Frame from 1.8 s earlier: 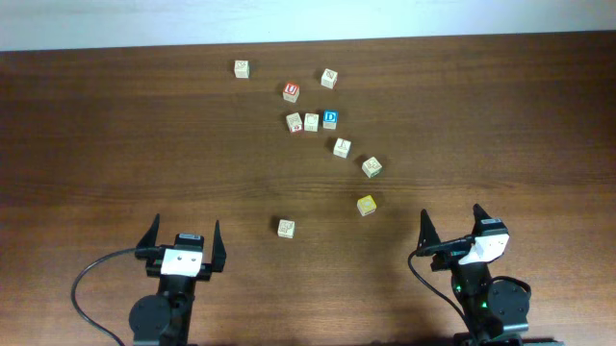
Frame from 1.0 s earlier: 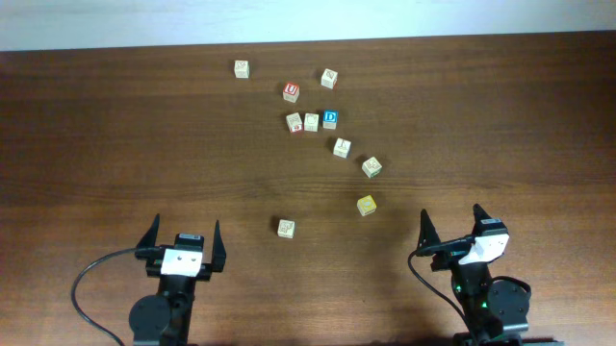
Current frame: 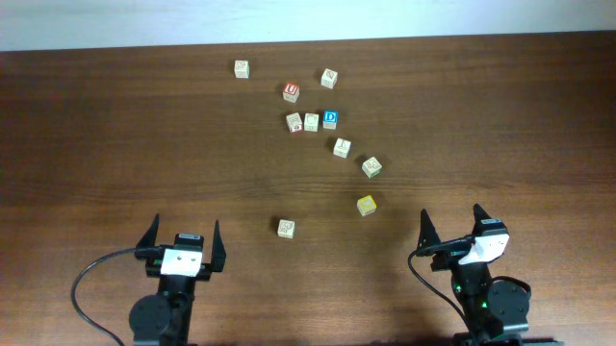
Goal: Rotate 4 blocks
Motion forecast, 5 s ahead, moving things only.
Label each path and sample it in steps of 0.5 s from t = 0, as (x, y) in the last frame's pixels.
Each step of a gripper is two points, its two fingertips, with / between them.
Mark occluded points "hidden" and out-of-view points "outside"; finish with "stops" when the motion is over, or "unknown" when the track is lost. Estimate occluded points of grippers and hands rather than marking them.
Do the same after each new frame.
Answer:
cream picture block: (286, 229) (286, 229) (286, 229) (286, 229) (286, 229) (286, 229) hidden hidden hidden (264, 193) (264, 193)
robot's left gripper: (161, 215)/(214, 221) (165, 214)/(218, 221) (168, 174)/(222, 187) (204, 145)/(247, 156) (243, 195)/(256, 194) (273, 214)/(292, 214) (281, 225)/(297, 228) (279, 222)/(290, 224) (259, 184)/(272, 183) (237, 165)/(268, 161) (194, 145)/(231, 134)
robot's right gripper: (425, 211)/(473, 206) (423, 211)/(471, 204) (428, 204)/(482, 189) (394, 175)/(434, 160) (364, 190)/(389, 189) (361, 188)/(384, 187) (361, 189)/(384, 188) (360, 186)/(383, 185) (359, 185)/(382, 184) (351, 191)/(373, 190) (361, 203)/(373, 202)

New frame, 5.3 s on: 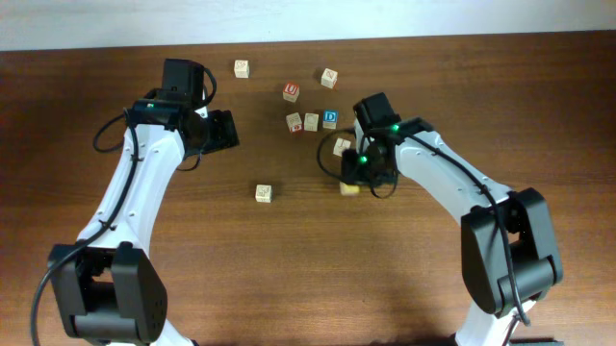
yellow-topped block: (349, 186) (300, 189) (293, 193) (293, 193) (293, 193) (293, 193) (293, 193) (293, 193) (286, 194) (277, 195) (277, 195)
green-lettered block: hidden hidden (372, 167) (372, 167) (325, 191) (320, 192) (318, 191) (315, 191) (302, 193) (292, 193) (292, 193)
cream letter block: (342, 148) hidden hidden (342, 148) hidden hidden (342, 148) (334, 180) (320, 191) (311, 192) (311, 192)
robot's left gripper: (194, 146)/(231, 135) (194, 151)/(231, 140) (192, 151)/(231, 140) (192, 151)/(232, 140) (192, 151)/(232, 140) (191, 151)/(233, 139) (192, 148)/(233, 136) (191, 152)/(233, 141) (194, 160)/(235, 148) (192, 143)/(233, 133) (184, 112)/(198, 110)
robot's right gripper: (342, 178)/(350, 179) (293, 190)/(301, 191) (322, 155)/(347, 152) (363, 166)/(377, 160) (322, 186)/(332, 187) (314, 183)/(335, 186) (335, 145)/(351, 148) (335, 184)/(347, 186) (305, 190)/(317, 191) (301, 197)/(322, 197) (315, 135)/(333, 133)

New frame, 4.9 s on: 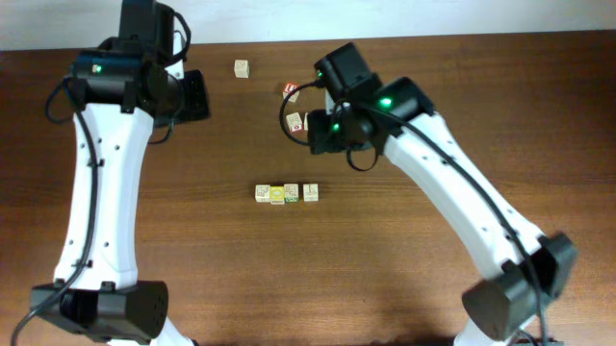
robot's left gripper: (179, 110)/(205, 104) (194, 139)/(194, 139) (235, 187)/(235, 187) (245, 198)/(245, 198) (251, 195)/(251, 195) (240, 182)/(247, 180) (213, 171)/(222, 168) (209, 171)/(218, 168) (201, 172)/(209, 168) (195, 174)/(205, 169) (165, 181)/(173, 175)
robot's right gripper: (310, 140)/(334, 138) (329, 151)/(329, 151) (327, 185)/(327, 185) (321, 193)/(321, 193) (310, 193)/(310, 193) (303, 172)/(303, 172) (291, 175)/(292, 175) (257, 174)/(257, 174) (262, 182)/(262, 182) (253, 172)/(254, 172) (241, 196)/(242, 196)

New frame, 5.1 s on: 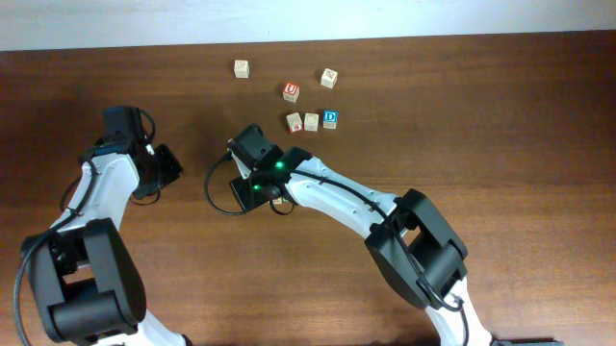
robot's left gripper: (165, 181)/(173, 175) (165, 181)/(173, 175) (167, 182)/(175, 177) (204, 174)/(212, 171) stops
robot's right gripper: (243, 196)/(243, 196) (249, 197)/(249, 197) (292, 154)/(292, 153) (286, 179)/(286, 179) (286, 179)/(286, 178) (307, 178)/(307, 178) (303, 182)/(303, 182) (302, 171)/(302, 171) (309, 213)/(309, 213) (304, 214)/(304, 214) (302, 212)/(302, 212)

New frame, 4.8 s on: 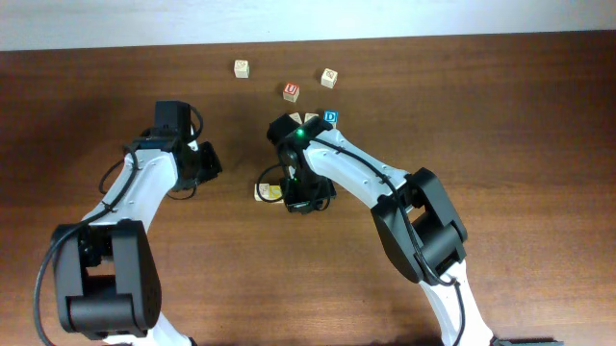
robot's left gripper: (204, 174)/(212, 171) (205, 176)/(212, 172) (243, 159)/(258, 156) (266, 172)/(266, 172) (265, 175)/(265, 175) (264, 178)/(264, 178) (264, 179)/(264, 179) (264, 180)/(264, 180) (265, 177)/(265, 177) (226, 170)/(226, 170) (256, 183)/(256, 183)
robot's right gripper: (302, 212)/(303, 212) (305, 214)/(305, 214) (330, 153)/(335, 153) (332, 157)/(340, 157) stops

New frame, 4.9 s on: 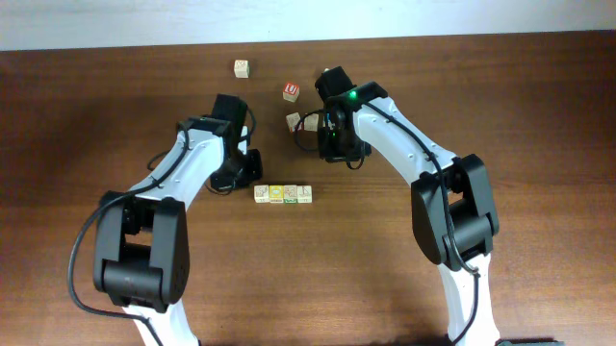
robot's left gripper: (251, 184)/(251, 184) (256, 186)/(256, 186) (242, 185)/(242, 185) (265, 214)/(265, 214) (261, 213)/(261, 213) (245, 187)/(245, 187) (250, 183)/(250, 183) (260, 184)/(260, 184) (246, 196)/(246, 196) (257, 189)/(257, 189) (225, 158)/(225, 158)
robot's right gripper: (332, 158)/(340, 158) (332, 158)/(340, 158) (332, 158)/(340, 158) (332, 158)/(340, 158) (332, 158)/(340, 158) (332, 158)/(340, 158) (332, 158)/(340, 158) (332, 158)/(340, 158) (332, 158)/(340, 158) (332, 158)/(340, 158) (349, 140)/(349, 140)

